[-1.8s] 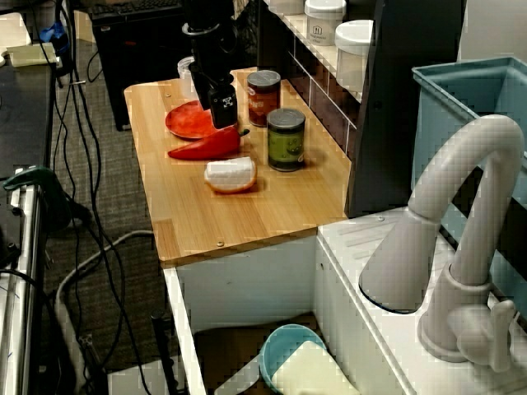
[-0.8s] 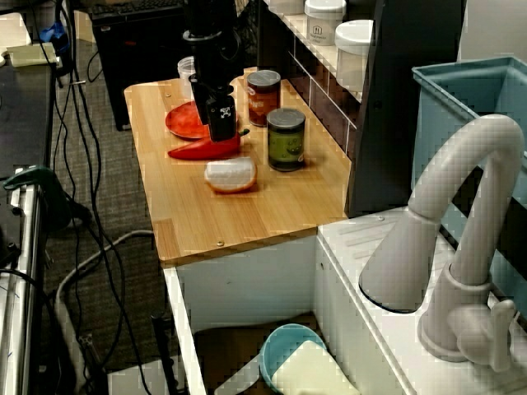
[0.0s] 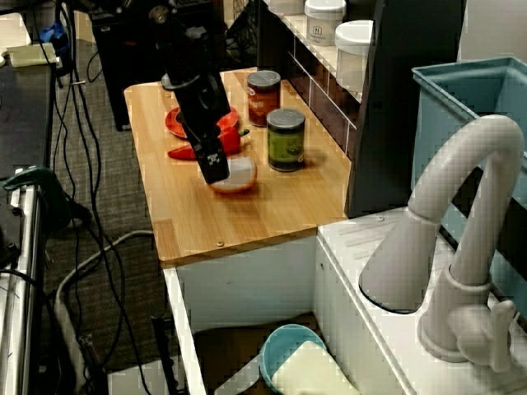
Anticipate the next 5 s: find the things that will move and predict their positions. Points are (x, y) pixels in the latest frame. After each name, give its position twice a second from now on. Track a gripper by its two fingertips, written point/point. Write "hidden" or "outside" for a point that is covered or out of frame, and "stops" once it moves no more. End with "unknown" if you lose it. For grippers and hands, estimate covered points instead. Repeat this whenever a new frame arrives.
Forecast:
white and orange toy sushi: (231, 175) (233, 175) (245, 175) (256, 177) (257, 178) (257, 177) (256, 177) (254, 173) (246, 169) (225, 121) (207, 80)
black robot gripper: (217, 180)/(208, 160) (216, 190)/(208, 167) (227, 190)/(219, 168) (239, 185)/(230, 164) (242, 185)/(232, 163) (246, 188)/(236, 167) (257, 190)/(247, 170) (262, 185)/(252, 168) (254, 180)/(245, 163) (232, 129)/(223, 114) (214, 87)/(205, 76)

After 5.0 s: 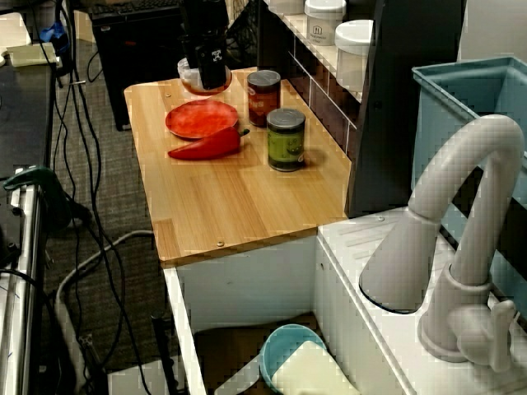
white and orange toy sushi: (207, 80) (201, 84) (196, 100) (195, 109) stops
black robot gripper: (214, 87)/(205, 76) (208, 93)/(200, 80) (203, 108)/(195, 94) (202, 121)/(190, 103) (208, 114)/(194, 98) (211, 103)/(197, 89) (210, 94)/(197, 80) (209, 83)/(197, 71) (205, 72)/(193, 62) stops

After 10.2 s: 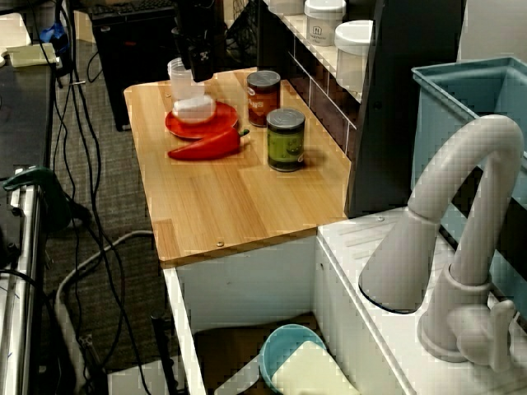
clear plastic cup: (187, 79) (186, 79) (186, 79) (186, 79) (186, 79) (186, 79) (186, 79) (186, 79) (186, 80) (194, 74) (201, 69)
black robot gripper: (203, 80)/(191, 67) (201, 79)/(188, 67) (202, 75)/(189, 64) (202, 75)/(189, 64) (203, 74)/(189, 63) (201, 75)/(188, 63) (199, 75)/(188, 65) (196, 79)/(188, 70) (194, 82)/(189, 75) (201, 75)/(196, 68) (208, 68)/(204, 61)

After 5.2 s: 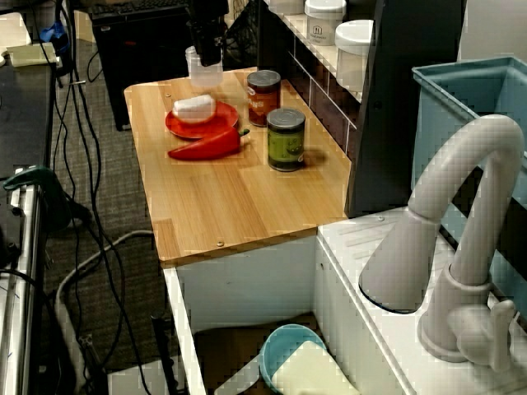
clear plastic cup: (204, 67) (210, 64) (207, 60) (198, 71) (193, 93) (195, 117) (197, 141) (198, 162) (198, 172) (196, 169) (194, 168)
black robot gripper: (211, 65)/(207, 58) (216, 62)/(211, 55) (211, 58)/(207, 52) (201, 69)/(198, 62) (195, 91)/(191, 83) (196, 118)/(192, 109) (196, 144)/(193, 135) (197, 167)/(193, 157) (196, 173)/(193, 163) (192, 173)/(187, 156) (192, 158)/(184, 138)

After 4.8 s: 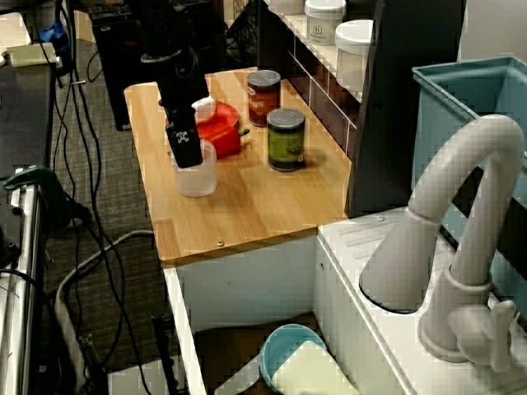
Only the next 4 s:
black robot gripper: (190, 165)/(184, 146) (194, 147)/(186, 127) (208, 128)/(198, 111) (222, 124)/(208, 107) (229, 123)/(214, 107) (228, 128)/(213, 112) (225, 133)/(211, 116) (221, 138)/(208, 120) (219, 141)/(207, 123)

